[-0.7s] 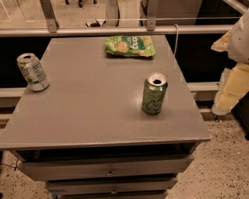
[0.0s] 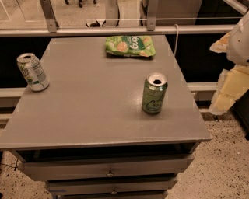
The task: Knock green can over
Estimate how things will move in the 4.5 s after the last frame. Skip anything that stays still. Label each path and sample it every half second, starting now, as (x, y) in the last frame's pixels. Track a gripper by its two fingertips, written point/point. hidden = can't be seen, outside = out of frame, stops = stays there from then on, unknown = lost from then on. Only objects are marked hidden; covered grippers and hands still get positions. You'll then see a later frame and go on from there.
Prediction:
green soda can: (154, 94) (154, 94) (154, 94) (154, 94) (149, 90) (141, 84) (134, 81) (127, 77) stops
robot gripper: (214, 112)/(210, 49) (198, 111)/(200, 56) (183, 113)/(188, 63) (167, 112)/(175, 67) (151, 104)/(161, 62) (138, 94)/(151, 56) (136, 88)/(148, 49) (134, 81)/(145, 43) (140, 81)/(151, 44) (149, 85)/(159, 49)

